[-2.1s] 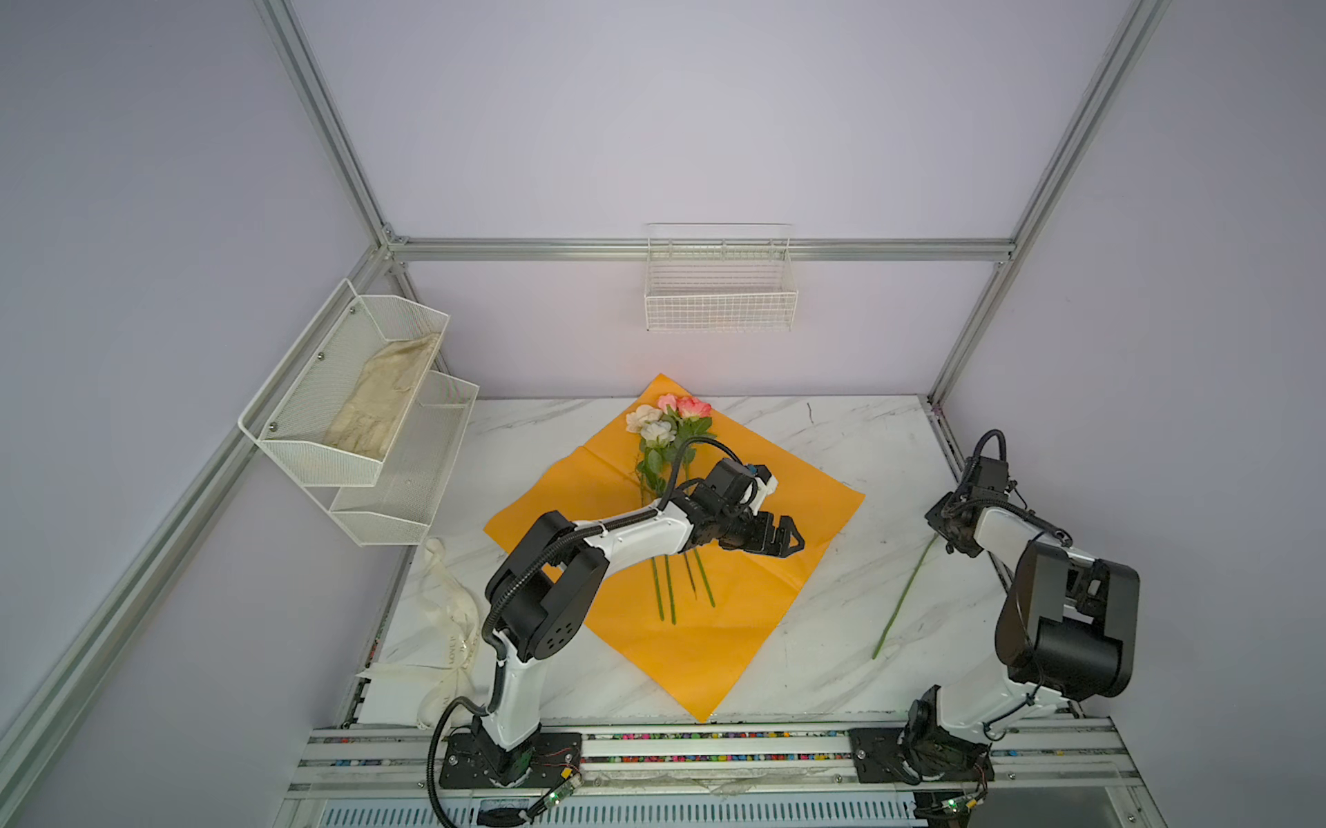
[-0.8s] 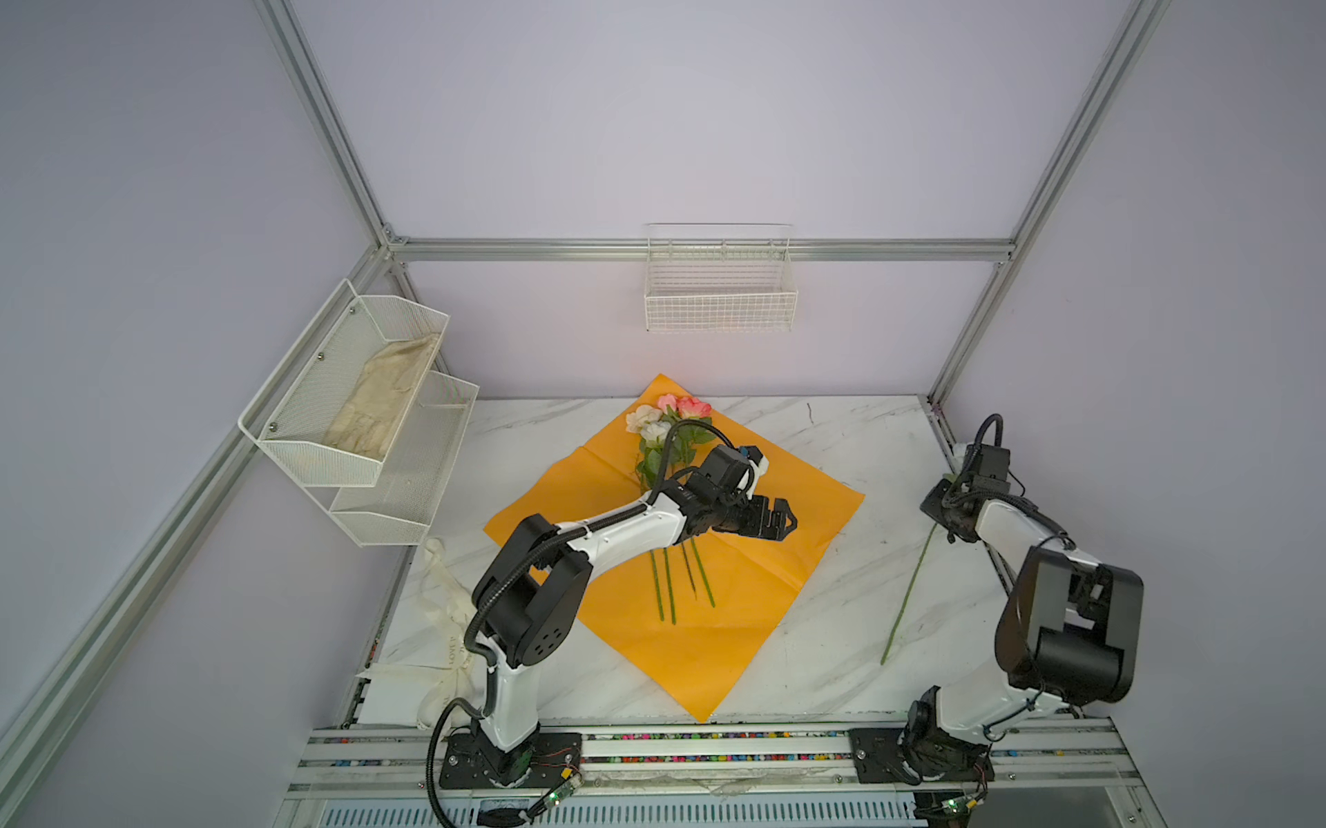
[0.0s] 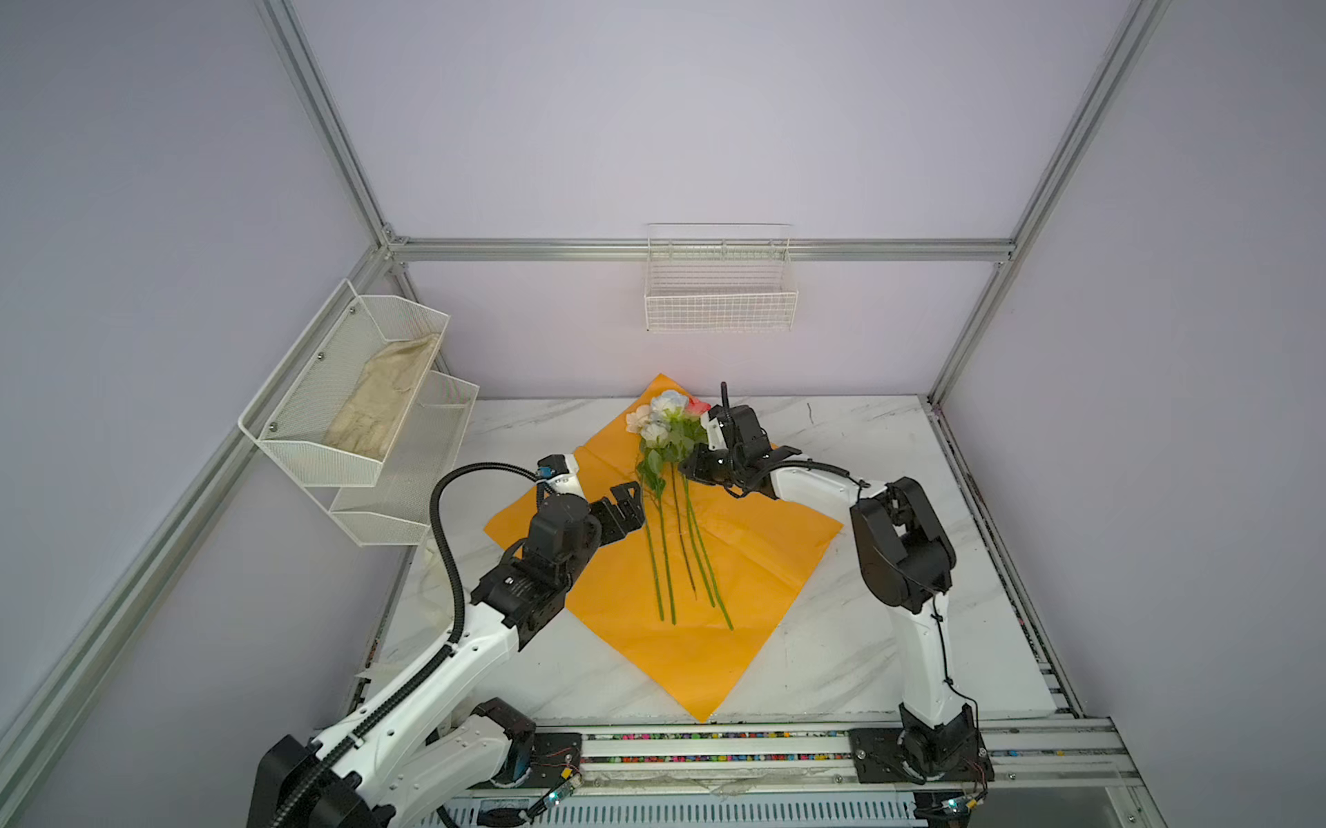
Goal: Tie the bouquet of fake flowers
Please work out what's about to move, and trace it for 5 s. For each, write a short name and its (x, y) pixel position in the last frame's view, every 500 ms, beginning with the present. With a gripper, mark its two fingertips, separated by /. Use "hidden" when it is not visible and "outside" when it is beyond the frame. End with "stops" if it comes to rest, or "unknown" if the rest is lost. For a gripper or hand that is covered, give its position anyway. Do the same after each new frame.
robot's left gripper: (592, 503)/(637, 486) (575, 520)/(622, 500) (586, 532)/(633, 515) (593, 578)/(637, 558) (590, 631)/(633, 605) (585, 640)/(631, 615) (600, 623)/(642, 602) (632, 608)/(665, 593) stops
robot's right gripper: (681, 465)/(682, 466) (673, 461)/(674, 461) (675, 468)/(689, 474) (743, 545)/(758, 550) (746, 662)/(765, 670) (716, 653)/(736, 661) (685, 584)/(707, 593) (691, 561)/(711, 573) (701, 545)/(724, 558) (722, 592)/(724, 593) (747, 607)/(748, 607)

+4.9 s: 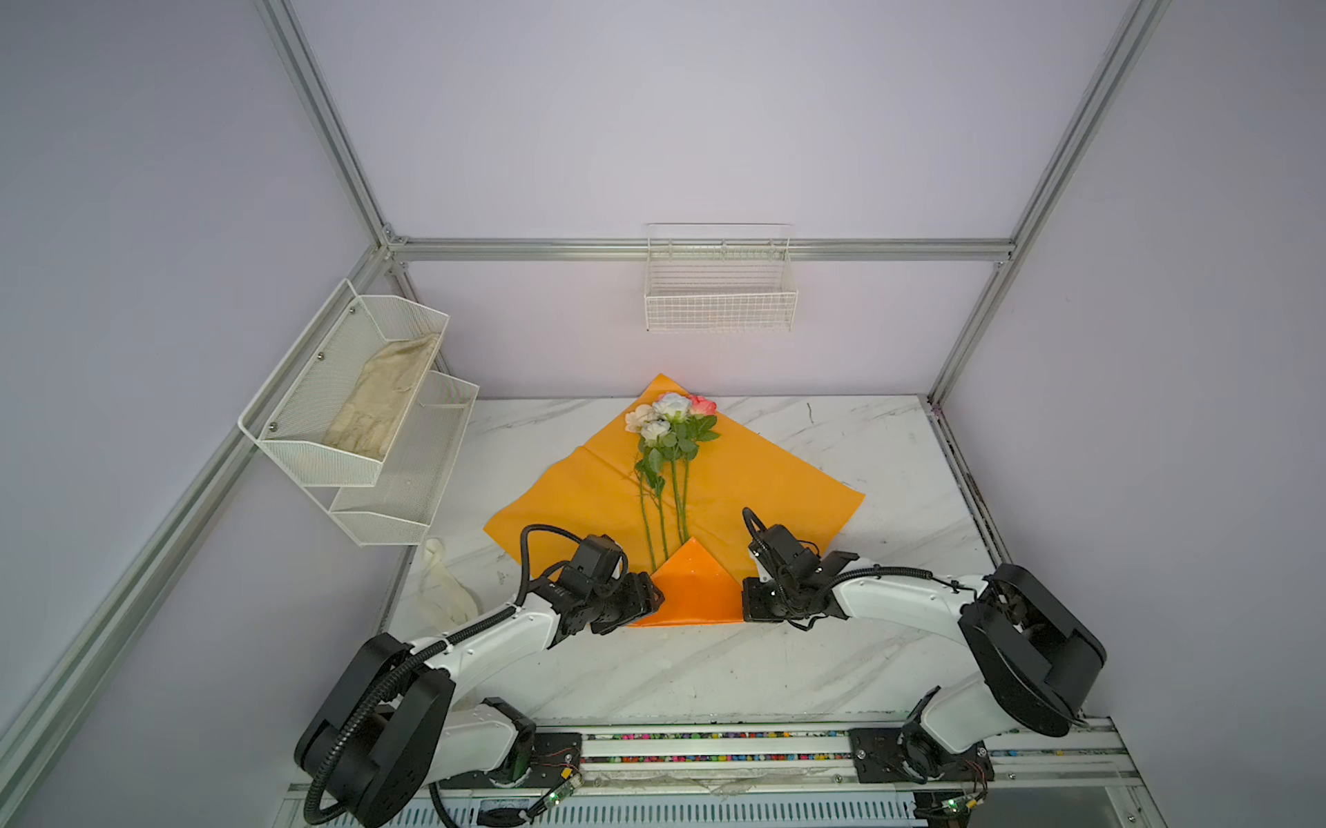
robot's left gripper: (633, 613)/(663, 598) (646, 613)/(675, 600) (657, 613)/(687, 600) (634, 606)/(656, 595) (631, 605)/(651, 593) (603, 596)/(631, 579) (555, 620)/(589, 584) (563, 602)/(586, 565) (586, 580)/(600, 549) (588, 550)/(594, 543) (607, 540)/(608, 540)
robot's right gripper: (746, 609)/(748, 609) (752, 600)/(753, 600) (755, 576)/(762, 577) (675, 598)/(675, 598) (656, 608)/(657, 608) (655, 605)/(655, 605) (655, 605)/(656, 605) (655, 604)/(656, 604) (655, 604)/(656, 604) (656, 603)/(656, 603) (671, 604)/(672, 604)

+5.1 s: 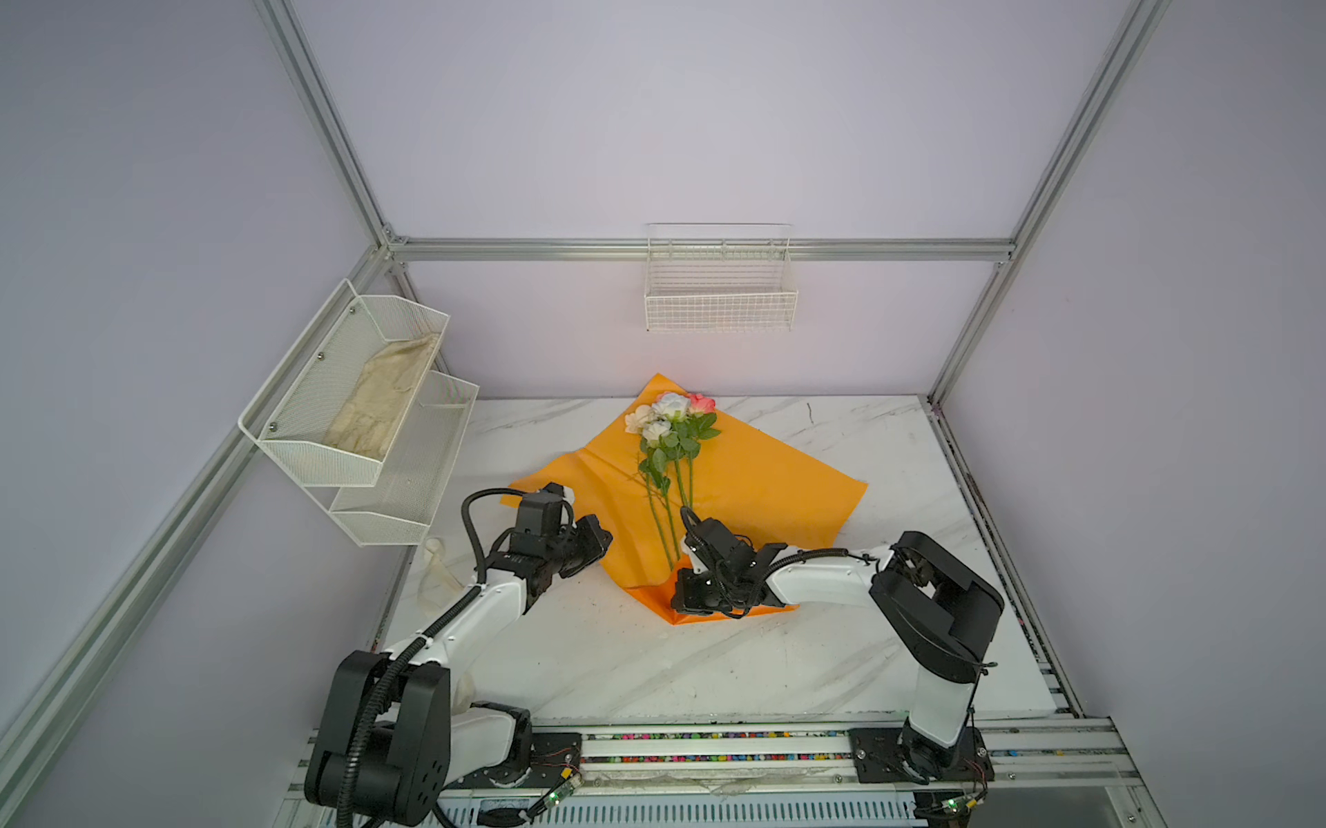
orange wrapping paper: (692, 507) (696, 506) (704, 504) (715, 503) (725, 503) stops
robot's left gripper: (611, 537)/(612, 537) (626, 528)/(627, 528) (632, 528)/(632, 528) (671, 519)/(672, 519) (683, 515)/(684, 515) (684, 518)/(686, 518) (675, 520)/(697, 516) (648, 480)/(688, 476) (639, 497)/(666, 487) (646, 509)/(671, 498) (646, 513)/(671, 503)
robot's right gripper: (673, 604)/(674, 604) (670, 586)/(676, 587) (689, 609)/(690, 609) (694, 601)/(696, 601) (704, 561)/(721, 565) (670, 553)/(690, 556) (683, 552)/(692, 553) (691, 564)/(695, 565) (697, 566)/(700, 567) (703, 581)/(712, 585) (701, 554)/(714, 561)

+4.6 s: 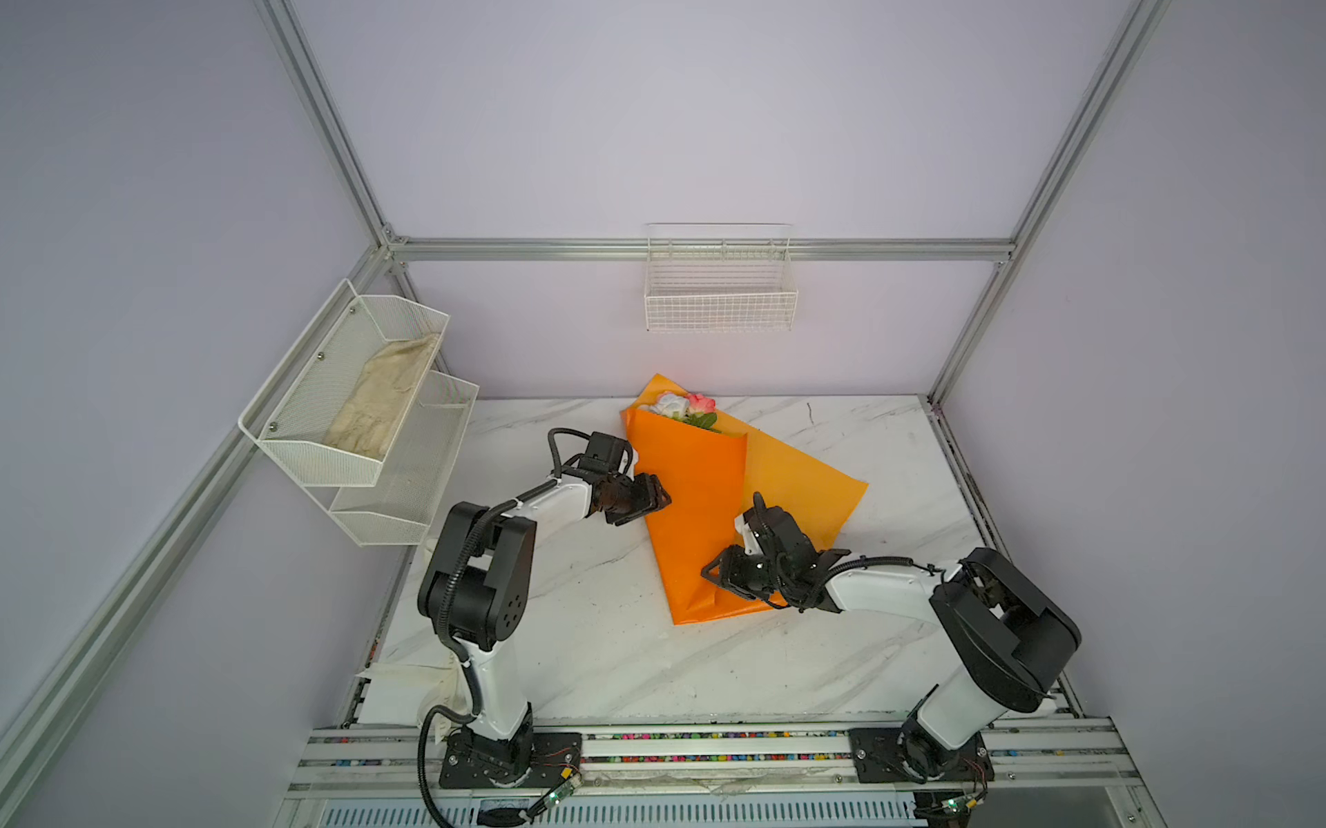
robot's left gripper: (646, 511)/(671, 500) (645, 514)/(671, 503) (637, 465)/(648, 457) (650, 480)/(659, 471) (632, 464)/(641, 454) (627, 436)/(633, 429) (640, 443)/(645, 438) (632, 448)/(636, 443) (614, 441)/(619, 434) (639, 439)/(644, 435) (646, 485)/(650, 480)

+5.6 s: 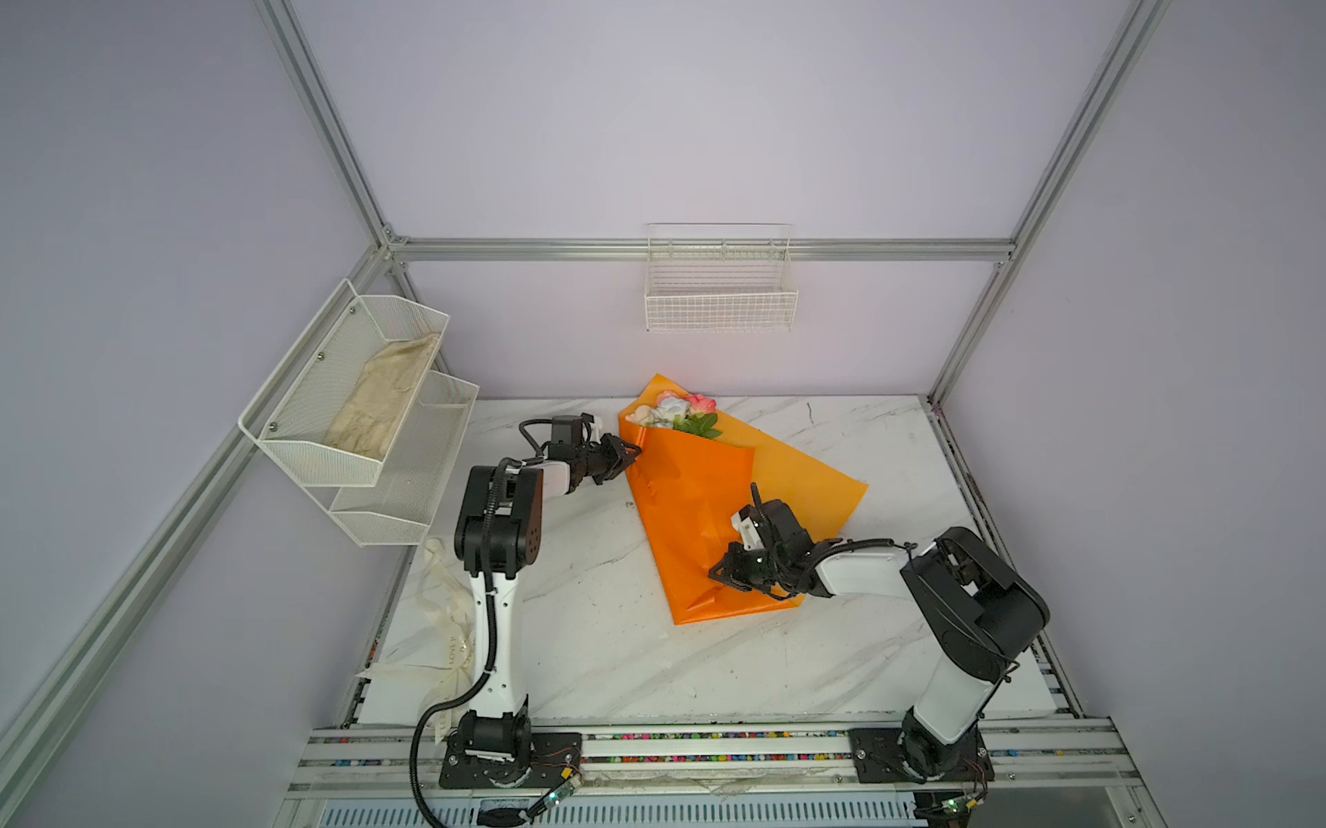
robot's left gripper: (634, 457)/(641, 449) (626, 439)/(633, 428) (606, 428)/(614, 414) (664, 490)/(672, 483) (689, 561)/(697, 557) (684, 582)/(690, 578) (683, 586)/(690, 582) (687, 594)/(693, 591) (686, 595)/(692, 592) (719, 597)/(726, 595) (724, 613)/(730, 611)
robot's right gripper: (711, 575)/(711, 575) (711, 575)/(711, 576) (711, 576)/(711, 576) (713, 556)/(726, 562) (720, 549)/(724, 551) (691, 585)/(691, 585) (705, 609)/(706, 609) (696, 590)/(697, 590) (702, 600)/(704, 601) (815, 537)/(824, 546) (828, 547)/(842, 561)

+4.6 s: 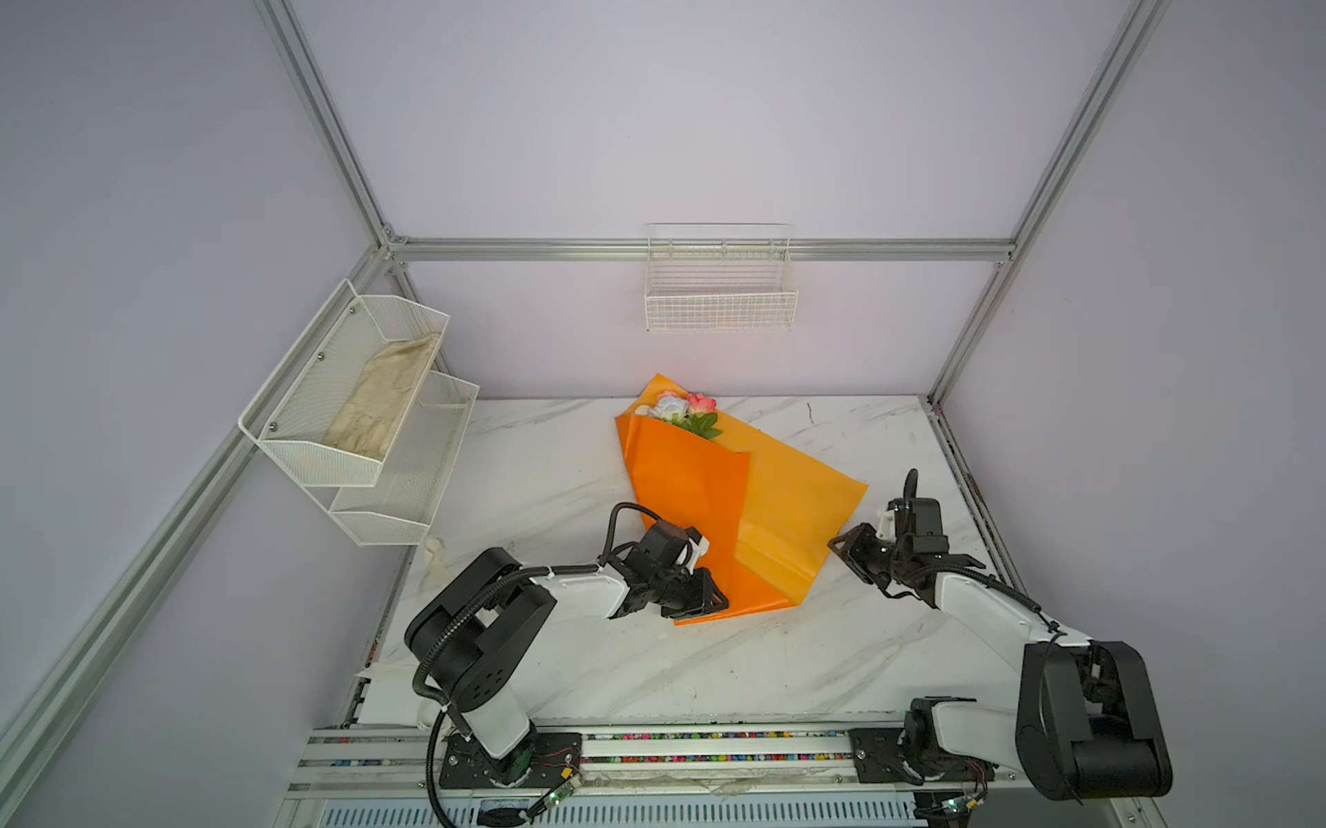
orange wrapping paper: (731, 505) (731, 505) (731, 505) (730, 501) (719, 495) (698, 495) (685, 495) stops
robot's left gripper: (721, 606)/(728, 605) (724, 611)/(731, 609) (734, 604)/(740, 602) (734, 604)/(741, 602) (736, 600)/(742, 599) (735, 598)/(741, 597) (723, 586)/(730, 585) (670, 575)/(686, 569) (676, 574)/(701, 565) (693, 578)/(712, 567) (694, 567)/(695, 566)
robot's right gripper: (828, 543)/(839, 554) (825, 546)/(841, 560) (820, 531)/(834, 546) (818, 514)/(825, 524) (810, 478)/(811, 479) (732, 459)/(732, 459) (692, 488)/(692, 487) (662, 498)/(663, 498) (639, 516)/(645, 516) stops

